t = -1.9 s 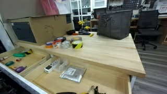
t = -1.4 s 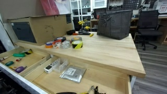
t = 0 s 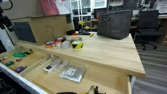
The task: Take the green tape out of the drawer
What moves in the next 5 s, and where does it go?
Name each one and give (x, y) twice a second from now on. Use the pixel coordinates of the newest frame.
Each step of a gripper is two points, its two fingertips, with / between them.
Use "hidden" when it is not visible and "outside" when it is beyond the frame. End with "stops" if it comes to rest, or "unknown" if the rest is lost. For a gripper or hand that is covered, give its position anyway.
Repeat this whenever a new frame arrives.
gripper: (13, 31)/(5, 29) (16, 33)/(9, 31) (19, 34)/(12, 32) (19, 36)/(12, 35) (20, 36)/(13, 35) (18, 39)/(10, 39) (12, 47)/(4, 46) (12, 53)/(6, 52) (12, 58)/(5, 58) (14, 61)/(7, 61) (16, 61)/(8, 62)

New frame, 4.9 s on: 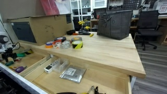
green tape roll: (9, 63) (9, 63) (9, 63) (11, 63) (14, 63) (14, 62) (15, 61) (22, 59) (29, 56) (36, 54) (41, 51)
gripper: (15, 61)/(8, 62) (17, 61)/(10, 62) (17, 62)/(10, 63) (18, 63)/(12, 64) (18, 62)/(16, 63) (19, 62)/(17, 62) (18, 62)/(16, 62) (24, 61)/(23, 60) (31, 59)/(30, 58) (36, 56)/(37, 55) (41, 54)/(42, 53)

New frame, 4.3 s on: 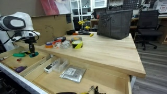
green tape roll: (34, 55) (39, 52) (43, 49) (43, 49) (47, 48) (53, 49) (57, 48) (60, 47) stops
gripper: (35, 56)/(35, 56) (40, 55)/(40, 54) (43, 51)/(44, 50) (43, 52)/(44, 50) (46, 51)/(47, 49) (52, 52)/(53, 50) (59, 50)/(60, 48) (59, 50)/(60, 48) (58, 50)/(60, 48) (57, 49)/(60, 45) (54, 46)/(55, 42)

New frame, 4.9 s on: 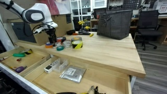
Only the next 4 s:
gripper: (55, 46)/(56, 42) (50, 48)/(49, 45) (47, 49)/(44, 48) (43, 50)/(39, 49) (39, 51)/(34, 50) (34, 49)/(29, 48) (25, 43)/(21, 43) (17, 40)/(13, 40) (5, 32)/(1, 32)

